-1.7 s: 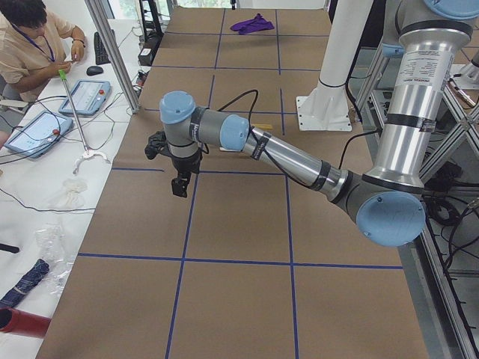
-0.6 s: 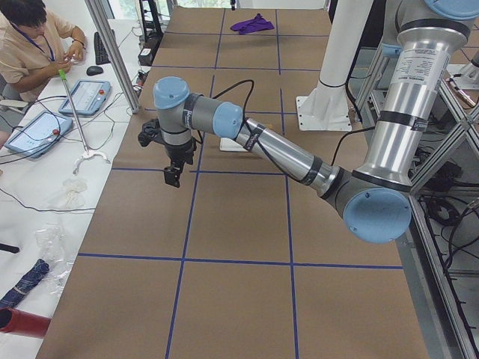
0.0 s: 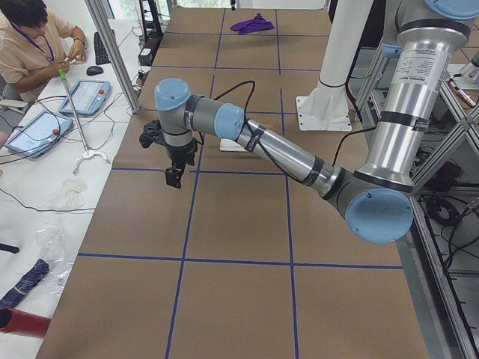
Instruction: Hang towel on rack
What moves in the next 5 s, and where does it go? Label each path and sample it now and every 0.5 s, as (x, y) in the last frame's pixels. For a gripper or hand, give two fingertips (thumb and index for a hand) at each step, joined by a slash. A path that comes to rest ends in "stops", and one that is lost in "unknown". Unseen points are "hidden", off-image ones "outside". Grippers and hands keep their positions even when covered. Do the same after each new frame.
human hand on the left: (69, 60)/(73, 62) (68, 59)/(74, 58) (68, 60)/(75, 57) (69, 62)/(74, 63) (70, 57)/(75, 59) (72, 50)/(77, 53) (77, 52)/(82, 54) stops
human hand on the right: (70, 58)/(74, 61) (71, 55)/(74, 58) (73, 52)/(76, 57) stops
robot's right gripper: (233, 11)/(231, 5) (233, 11)/(232, 6) (234, 12)/(232, 7) (234, 13)/(231, 8) (237, 14)/(234, 9) (242, 13)/(240, 7) (241, 18)/(240, 12) (241, 24)/(240, 18) (243, 29)/(242, 23) (245, 30)/(244, 27) (245, 28)/(245, 28)

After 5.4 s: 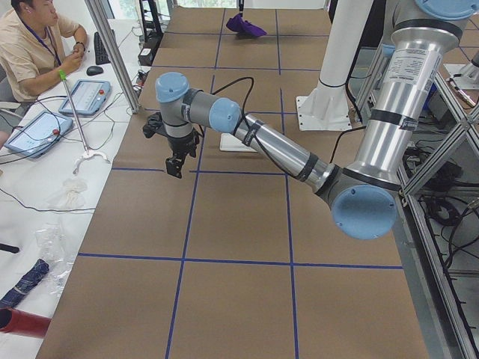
purple towel: (244, 26) (237, 38) (230, 50) (233, 63) (239, 76) (243, 83) (243, 82) (242, 82) (242, 82) (241, 87) (240, 91)
robot's left gripper: (179, 177)/(192, 158) (171, 151)/(183, 133) (181, 135)/(191, 117) (212, 108)/(213, 89) (234, 86)/(229, 68) (241, 73)/(232, 57) (242, 71)/(232, 55) (241, 69)/(233, 56) (237, 62)/(237, 62) (238, 61)/(238, 60) (240, 68)/(240, 67)
robot's right gripper: (240, 17)/(240, 17) (237, 8)/(237, 8) (232, 20)/(232, 20) (240, 45)/(240, 45) (244, 56)/(244, 56) (246, 57)/(246, 57) (246, 56)/(246, 56) (245, 55)/(245, 55) (246, 55)/(246, 55) (245, 55)/(245, 55) (246, 49)/(246, 49)

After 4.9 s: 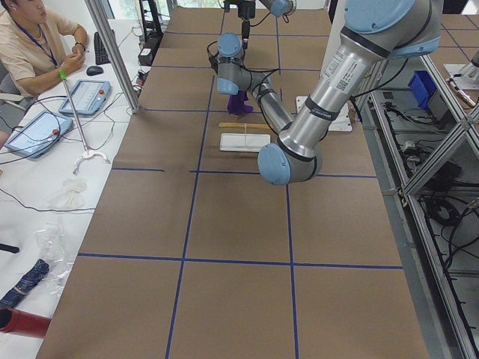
purple towel: (240, 91) hidden hidden (245, 126) (245, 129) stops
robot's left gripper: (239, 64)/(239, 63) (247, 78)/(247, 78) (244, 99)/(244, 98) (243, 118)/(243, 118) (240, 128)/(239, 128) (240, 144)/(238, 140) (223, 172)/(217, 151) (199, 207)/(202, 184) (183, 237)/(194, 214) (198, 220)/(207, 197) (212, 224)/(220, 200)
robot's right gripper: (245, 51)/(245, 52) (247, 46)/(246, 46) (244, 47)/(244, 46) (239, 45)/(240, 43) (236, 43)/(237, 40) (233, 44)/(234, 39) (228, 38)/(229, 32) (226, 29)/(226, 22) (226, 11)/(225, 5) (229, 2)/outside outside

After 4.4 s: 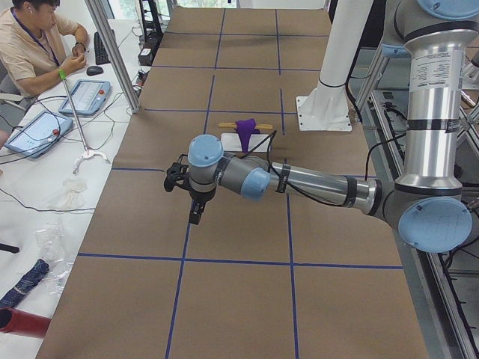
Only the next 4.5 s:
robot's left gripper: (196, 221)/(205, 198) (211, 224)/(218, 200) (214, 218)/(222, 194) (215, 223)/(223, 199) (226, 239)/(233, 214) (225, 245)/(230, 219) (230, 248)/(232, 222) (229, 250)/(233, 224) (221, 251)/(228, 225) (218, 247)/(226, 222)
robot's right gripper: (229, 3)/outside outside (233, 0)/outside (234, 1)/outside (235, 4)/outside (236, 5)/outside (238, 8)/(235, 2) stops

